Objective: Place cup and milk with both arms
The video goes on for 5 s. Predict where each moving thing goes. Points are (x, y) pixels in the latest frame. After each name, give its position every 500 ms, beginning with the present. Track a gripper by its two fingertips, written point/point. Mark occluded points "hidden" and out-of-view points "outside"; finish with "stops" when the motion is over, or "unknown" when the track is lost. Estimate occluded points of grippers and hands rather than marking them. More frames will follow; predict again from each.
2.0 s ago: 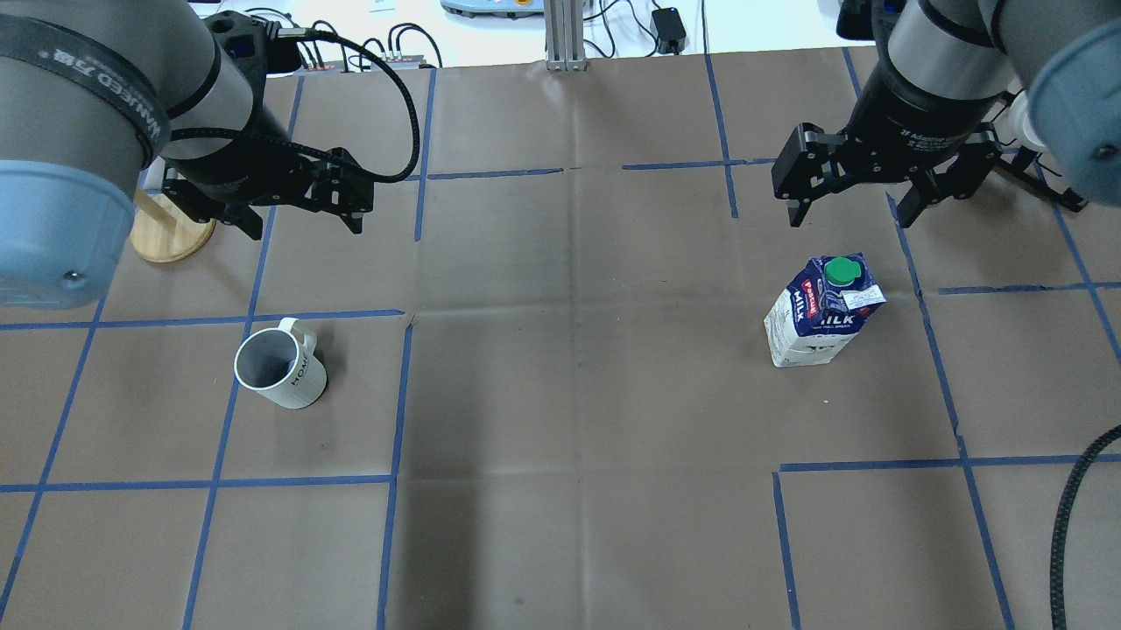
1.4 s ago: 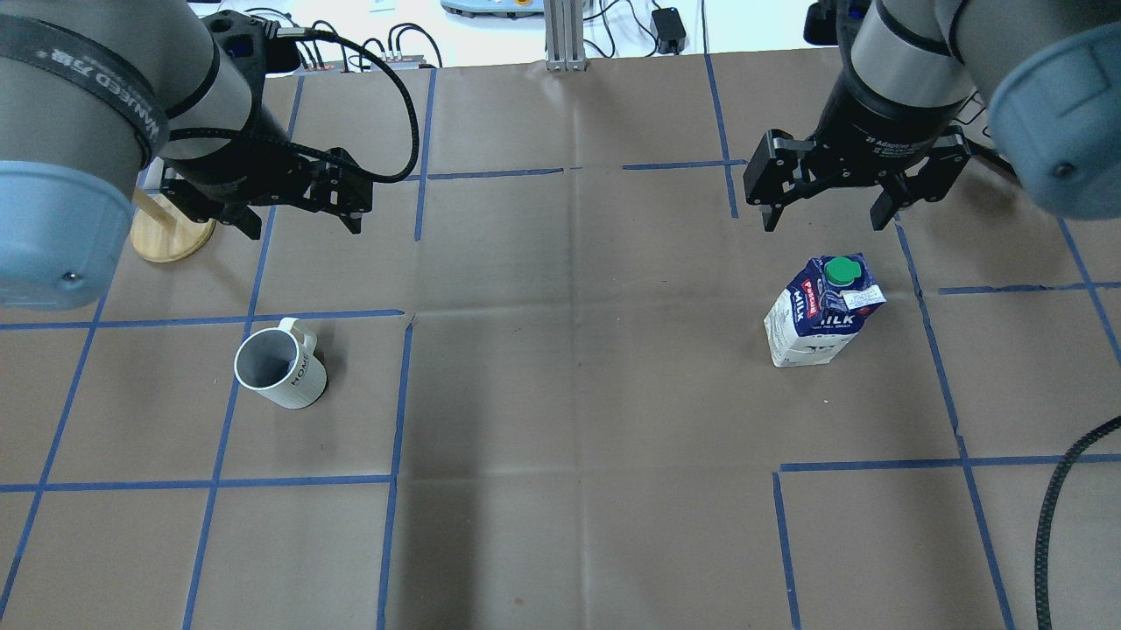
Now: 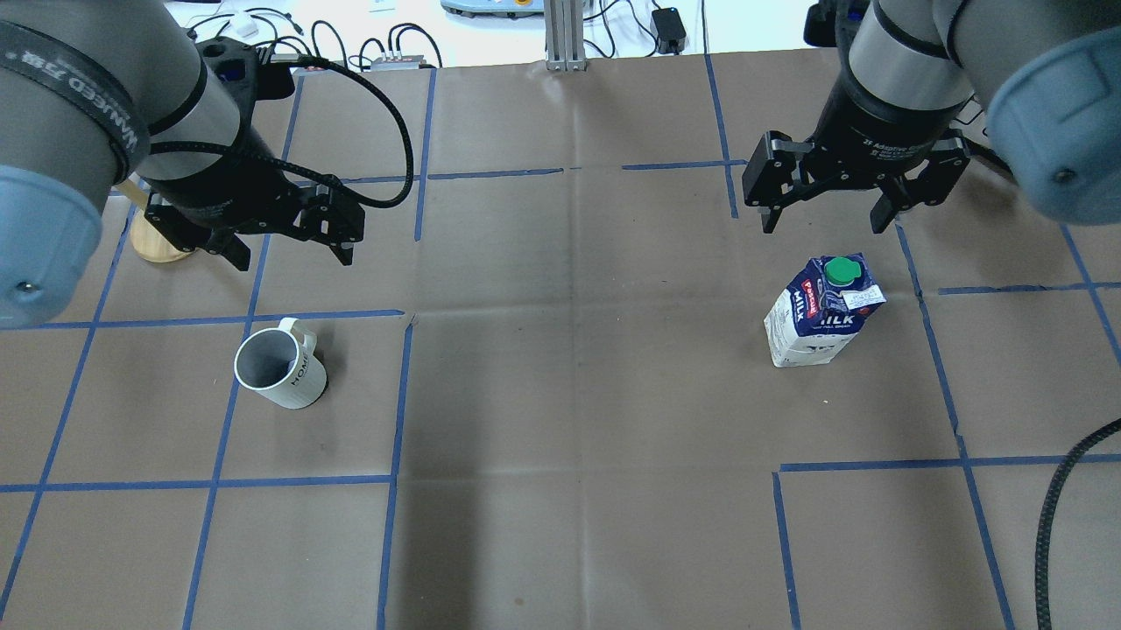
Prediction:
white mug: (280, 364) (280, 364) (280, 364) (280, 364) (280, 364) (280, 364) (280, 364) (287, 337) (295, 306) (393, 249) (480, 212)
robot's left gripper: (252, 261)/(346, 255) (244, 281)/(337, 277) (214, 299)/(299, 301) (186, 338)/(261, 341) (185, 342)/(255, 345) (207, 349)/(270, 350) (226, 360)/(273, 360) (249, 358)/(252, 358) (267, 301)/(270, 301) (377, 233)/(379, 233) (466, 200)/(469, 200)

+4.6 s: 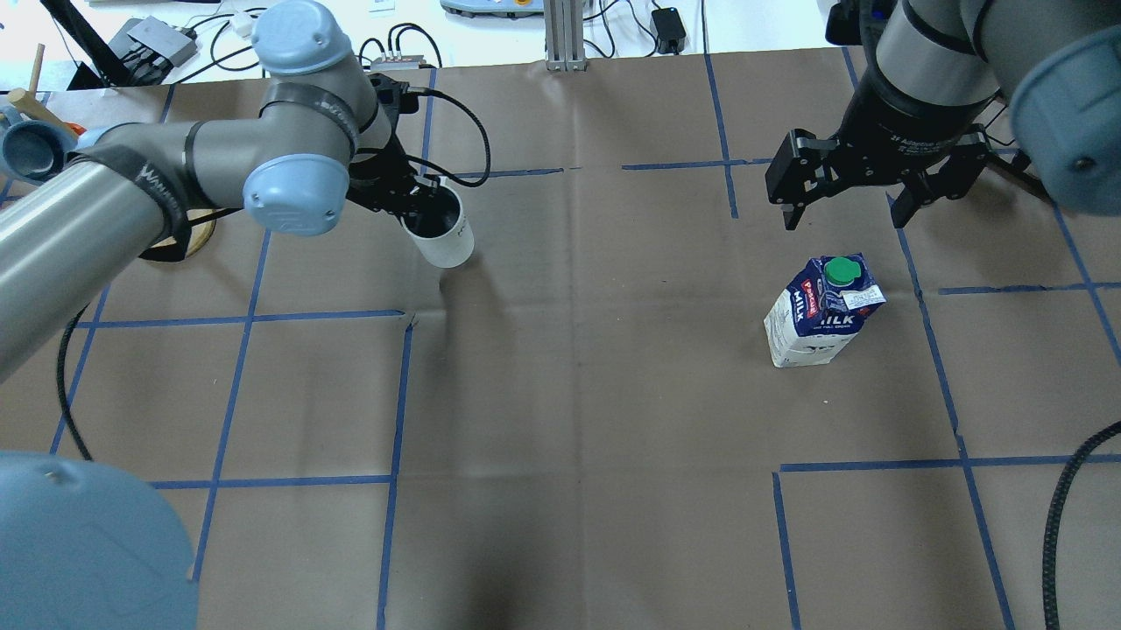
white mug: (438, 224) (496, 207) (529, 203) stops
robot's left gripper: (404, 220)/(407, 220) (484, 196)/(487, 196) (507, 196)/(509, 196) (509, 199)/(511, 199) (491, 194)/(528, 195) (449, 161)/(518, 163) (353, 215)/(448, 219) (309, 264)/(407, 266) (290, 287)/(386, 285) stops
robot's right gripper: (794, 218)/(893, 218) (794, 218)/(893, 218) (794, 219)/(892, 218) (794, 219)/(893, 218) (794, 219)/(892, 219) (795, 218)/(893, 217) (846, 205)/(945, 204) (860, 215)/(955, 217) (829, 255)/(914, 255) (812, 274)/(890, 271) (802, 278)/(877, 274)

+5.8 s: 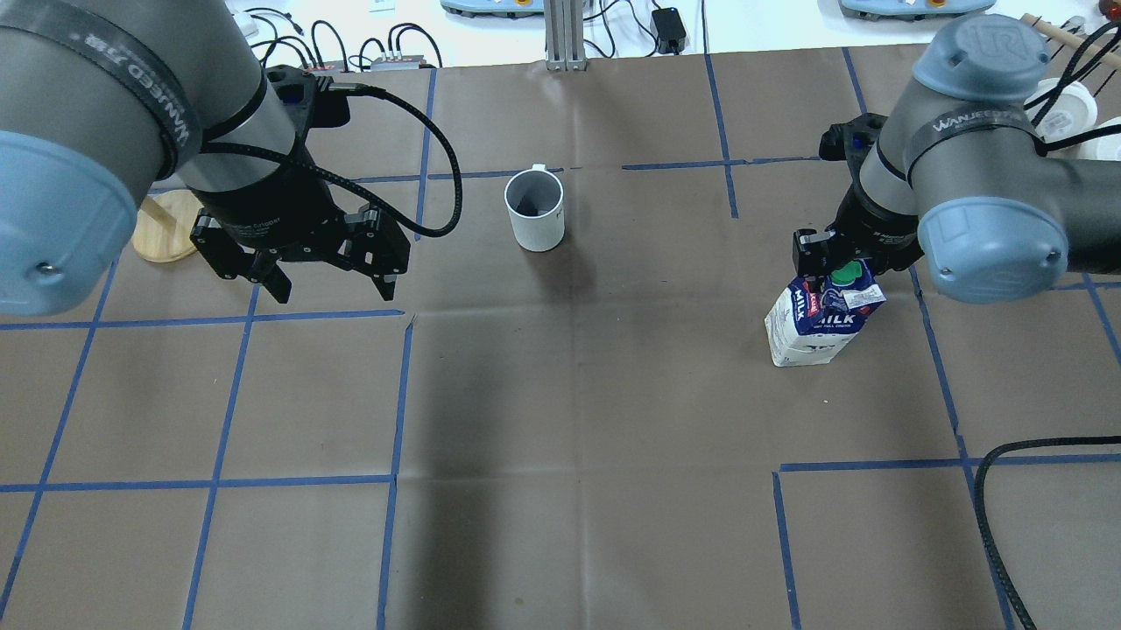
blue and white milk carton: (821, 311) (830, 281) (826, 240) (796, 174) (670, 148) (621, 162) (604, 176) (599, 175) stops
robot's right gripper: (812, 281)/(862, 279) (824, 247)/(867, 245) (835, 214)/(880, 211) (792, 130)/(837, 126) (658, 95)/(698, 93) (600, 137)/(636, 136) (589, 137)/(628, 136) (582, 119)/(649, 119) (650, 87)/(728, 84) (752, 150)/(843, 146) (786, 233)/(881, 235)

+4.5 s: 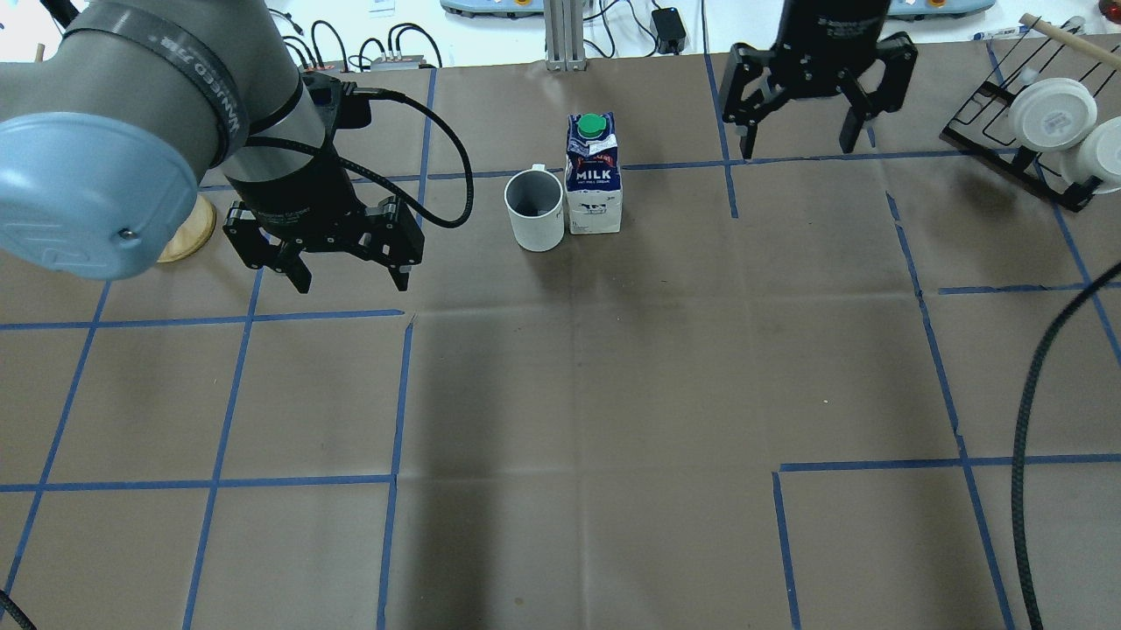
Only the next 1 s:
robot's right gripper: (751, 150)/(842, 145) (786, 232)/(881, 234) (785, 236)/(880, 239)

